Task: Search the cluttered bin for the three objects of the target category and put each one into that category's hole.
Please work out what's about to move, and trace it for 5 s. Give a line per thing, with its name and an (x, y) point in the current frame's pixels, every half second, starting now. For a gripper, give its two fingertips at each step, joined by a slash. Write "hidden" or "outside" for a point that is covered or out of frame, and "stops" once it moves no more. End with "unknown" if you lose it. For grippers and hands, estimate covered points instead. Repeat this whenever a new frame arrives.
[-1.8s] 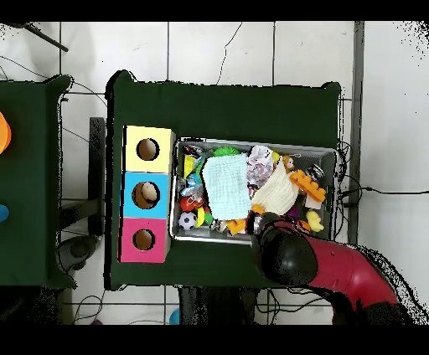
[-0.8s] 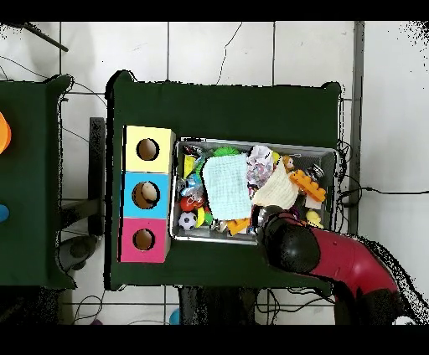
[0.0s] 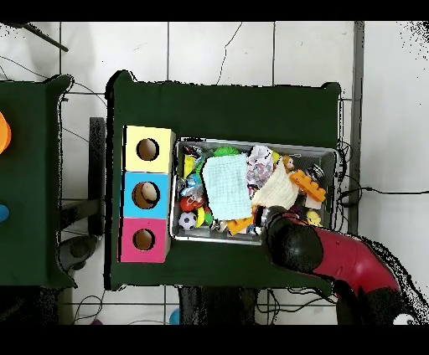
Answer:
gripper: (266, 206)/(280, 208) (279, 186)/(293, 188) (294, 170)/(309, 172) (301, 160)/(315, 163) (295, 164)/(309, 166) (290, 165)/(303, 167) (292, 159)/(306, 161) (298, 152)/(312, 154) (296, 148)/(309, 150) (285, 150)/(299, 152) (282, 153)/(295, 155)

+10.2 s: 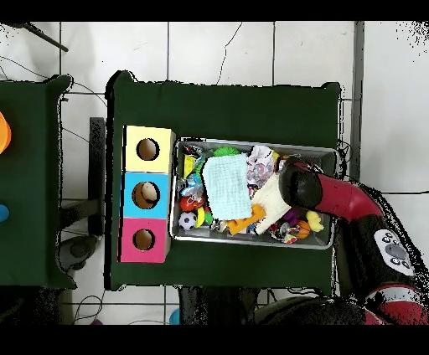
gripper: (285, 158)/(298, 160) (285, 157)/(298, 159) (285, 156)/(298, 158) (286, 156)/(298, 158) (289, 160)/(289, 160) (288, 160)/(288, 160) (287, 159)/(295, 160) (286, 158)/(298, 160) (286, 158)/(298, 160) (285, 160)/(297, 162) (283, 164)/(295, 166)

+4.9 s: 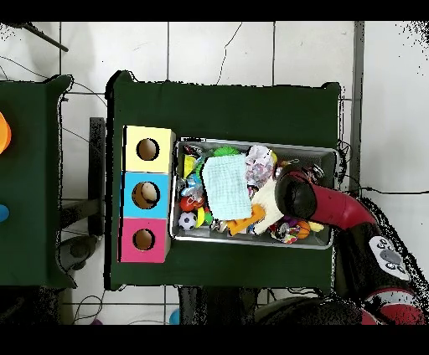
small doll keychain: (284, 170) (284, 171) (285, 171) (286, 172) (287, 173) (288, 173) (288, 173) (288, 173) (291, 175) (296, 177) (299, 176)
gripper: (283, 164)/(295, 165) (281, 167)/(293, 169) (280, 171)/(293, 173) (281, 173)/(293, 175) (283, 174)/(295, 176) (283, 174)/(295, 175) (289, 174)/(289, 174) (289, 174)/(289, 174) (292, 177)/(292, 177) (298, 180)/(298, 180) (301, 177)/(301, 177)

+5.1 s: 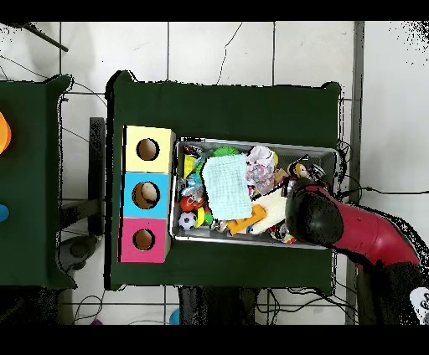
cream cloth: (278, 208) (276, 206) (273, 202) (265, 198) (257, 196) (252, 197) (250, 198) (247, 198) (244, 198) stops
small doll keychain: (300, 175) (292, 174) (281, 171) (264, 165) (255, 165) (248, 173) (239, 185) (235, 189) (230, 188) (225, 187) (223, 187)
gripper: (301, 177)/(301, 177) (294, 178)/(294, 178) (283, 176)/(283, 176) (265, 169)/(265, 169) (257, 169)/(257, 169) (254, 174)/(254, 174) (253, 178)/(253, 178) (248, 185)/(248, 185) (238, 191)/(238, 191) (227, 190)/(228, 190) (222, 189)/(235, 192)

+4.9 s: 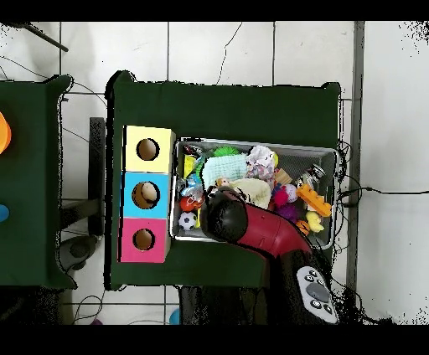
gripper: (221, 189)/(234, 192) (227, 189)/(240, 192) (233, 189)/(246, 193) (233, 189)/(246, 193) (232, 189)/(245, 193) (225, 189)/(238, 192) (222, 190)/(234, 193) (227, 191)/(240, 194) (232, 193)/(238, 194) (234, 192)/(234, 192) (227, 191)/(228, 191)

